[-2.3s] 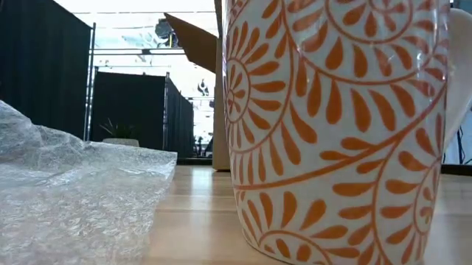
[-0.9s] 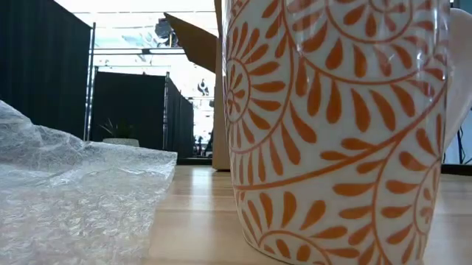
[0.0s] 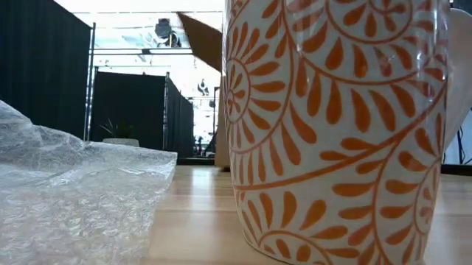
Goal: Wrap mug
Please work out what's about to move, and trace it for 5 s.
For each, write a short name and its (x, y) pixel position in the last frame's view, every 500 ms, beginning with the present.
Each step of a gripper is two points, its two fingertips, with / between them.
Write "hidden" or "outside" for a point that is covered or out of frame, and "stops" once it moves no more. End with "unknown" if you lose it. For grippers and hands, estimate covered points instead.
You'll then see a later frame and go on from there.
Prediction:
left gripper: outside outside outside outside outside outside (51, 84)/(72, 85) (33, 149)/(76, 153) (66, 170)/(96, 166) (97, 181)/(114, 174) (111, 143)/(119, 141)

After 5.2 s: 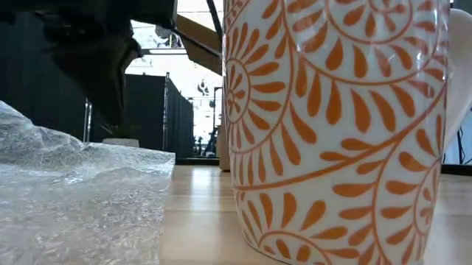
clear bubble wrap sheet: (75, 192) (75, 192) (75, 192) (75, 192) (75, 192) (75, 192) (81, 194) (89, 196) (86, 181) (84, 165) (83, 156)
left gripper: (115, 124)/(121, 123) (113, 106)/(118, 105) (125, 82)/(130, 80) (120, 81)/(125, 79) (100, 70)/(106, 69) (73, 70)/(90, 71) (62, 133)/(91, 133) (93, 195)/(112, 179) (113, 152)/(126, 141) (132, 106)/(140, 101) (143, 79)/(148, 77)

